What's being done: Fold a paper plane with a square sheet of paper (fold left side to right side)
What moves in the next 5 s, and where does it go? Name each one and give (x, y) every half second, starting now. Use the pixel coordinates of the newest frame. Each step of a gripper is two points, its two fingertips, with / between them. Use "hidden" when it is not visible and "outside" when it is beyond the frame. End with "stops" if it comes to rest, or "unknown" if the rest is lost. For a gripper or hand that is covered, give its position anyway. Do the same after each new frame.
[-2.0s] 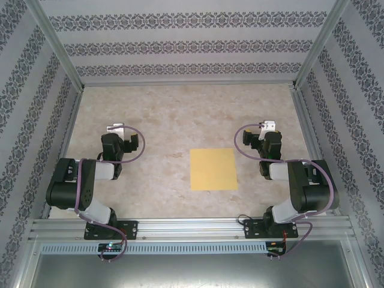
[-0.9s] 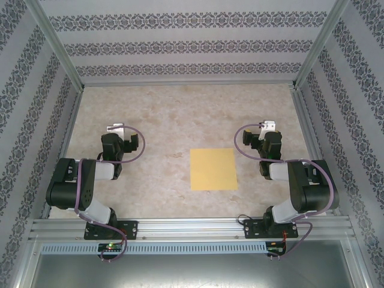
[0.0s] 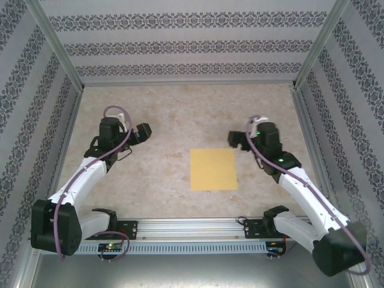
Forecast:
yellow square paper sheet: (213, 169) (213, 169) (210, 169) (196, 158) (190, 155) (190, 155) (190, 154) (189, 154) (193, 149) (201, 133) (199, 132)
robot's left gripper: (131, 134)/(148, 128) (143, 148)/(159, 141) (140, 150)/(157, 142) (139, 151)/(155, 143) (153, 156)/(165, 150) (169, 165)/(179, 161) (171, 166)/(180, 162) (171, 166)/(179, 162) (163, 151)/(174, 146) (156, 132)/(167, 136) (166, 125)/(172, 136)
robot's right gripper: (233, 133)/(253, 134) (206, 172)/(226, 166) (198, 170)/(217, 165) (180, 157)/(199, 152) (194, 140)/(213, 137) (197, 143)/(215, 140) (195, 145)/(214, 143) (189, 152)/(203, 149) (193, 149)/(197, 149) (199, 134)/(202, 132) (198, 141)/(199, 137)

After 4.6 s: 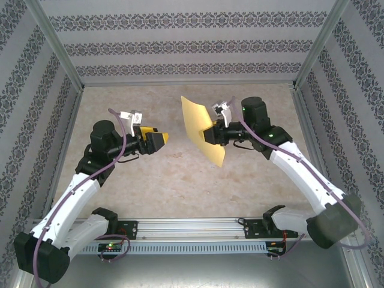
yellow square paper sheet: (202, 129) (199, 133) (195, 136) (189, 147) (183, 154) (183, 155) (185, 155) (187, 155) stops
robot's left gripper: (158, 130)/(168, 135) (168, 126)/(173, 138) (175, 135)/(175, 136) (174, 144)/(174, 144) (167, 152)/(168, 152) (167, 150)/(175, 150) (177, 151)/(184, 149) (181, 149)/(182, 148) (180, 149)/(183, 148) (171, 149)/(180, 147) (177, 157)/(184, 155)
robot's right gripper: (200, 134)/(202, 131) (198, 143)/(199, 139) (200, 138)/(205, 130) (214, 136)/(226, 134) (199, 155)/(199, 155) (197, 157)/(197, 157) (194, 156)/(198, 157) (186, 147)/(191, 149) (186, 151)/(186, 151) (194, 153)/(194, 153) (195, 154)/(196, 154)

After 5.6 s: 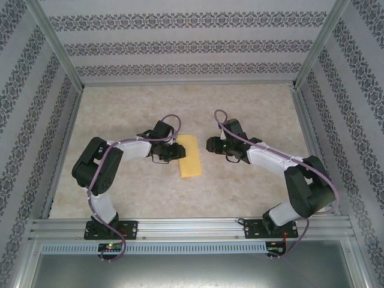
robot's right gripper: (209, 145)/(216, 146) (212, 146)/(220, 147) (212, 145)/(221, 147) (210, 145)/(224, 146) (209, 144)/(224, 146) (209, 145)/(223, 146) (208, 145)/(223, 146) (207, 147)/(220, 149) (206, 148)/(218, 149) (202, 153)/(202, 153) (197, 159)/(197, 159)

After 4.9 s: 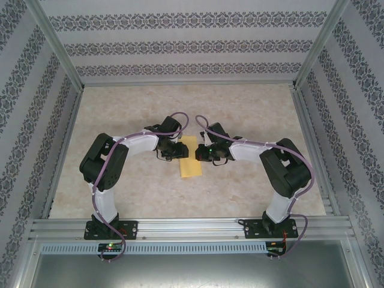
robot's left gripper: (178, 158)/(186, 157) (178, 158)/(186, 157) (177, 151)/(185, 151) (187, 158)/(189, 158) (182, 159)/(183, 158) (175, 153)/(177, 153) (187, 157)/(189, 157) (186, 158)/(189, 158) (186, 158)/(189, 158) (187, 158)/(190, 158) (187, 161)/(189, 162)
robot's right gripper: (197, 157)/(197, 157) (198, 160)/(198, 160) (198, 160)/(198, 160) (198, 160)/(198, 160) (198, 160)/(198, 160) (197, 160)/(197, 160) (197, 161)/(197, 161) (197, 161)/(197, 161) (196, 149)/(196, 149) (191, 149)/(191, 149) (192, 150)/(192, 150)

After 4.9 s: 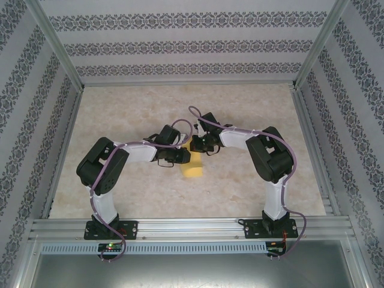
robot's left gripper: (187, 160)/(190, 160) (185, 173)/(187, 173) (183, 182)/(186, 183) (182, 151)/(184, 151) (186, 158)/(188, 157) (186, 158)/(188, 158) (185, 158)/(187, 158) (185, 153)/(188, 152) (185, 152)/(188, 152) (185, 151)/(188, 151) (177, 141)/(181, 140)
robot's right gripper: (192, 149)/(192, 149) (192, 150)/(192, 150) (192, 150)/(192, 150) (192, 150)/(192, 150) (192, 150)/(192, 150) (191, 136)/(195, 136) (195, 168)/(195, 168) (197, 171)/(197, 171) stops

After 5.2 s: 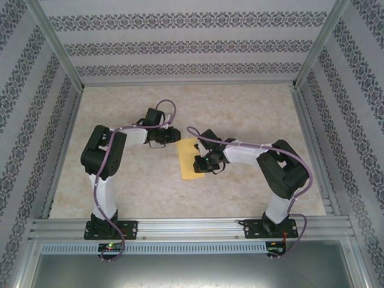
robot's left gripper: (177, 138)/(180, 138) (171, 129)/(176, 128) (177, 155)/(181, 155) (180, 161)/(184, 160) (180, 162)/(184, 161) (180, 158)/(184, 157) (179, 166)/(182, 165) stops
robot's right gripper: (197, 171)/(197, 171) (192, 177)/(194, 177) (201, 159)/(207, 160) (203, 161)/(210, 163) (202, 165)/(209, 166) (199, 169)/(206, 171) (197, 167)/(204, 170) (196, 166)/(203, 169) (195, 168)/(201, 171) (195, 171)/(202, 174) (193, 173)/(200, 176)

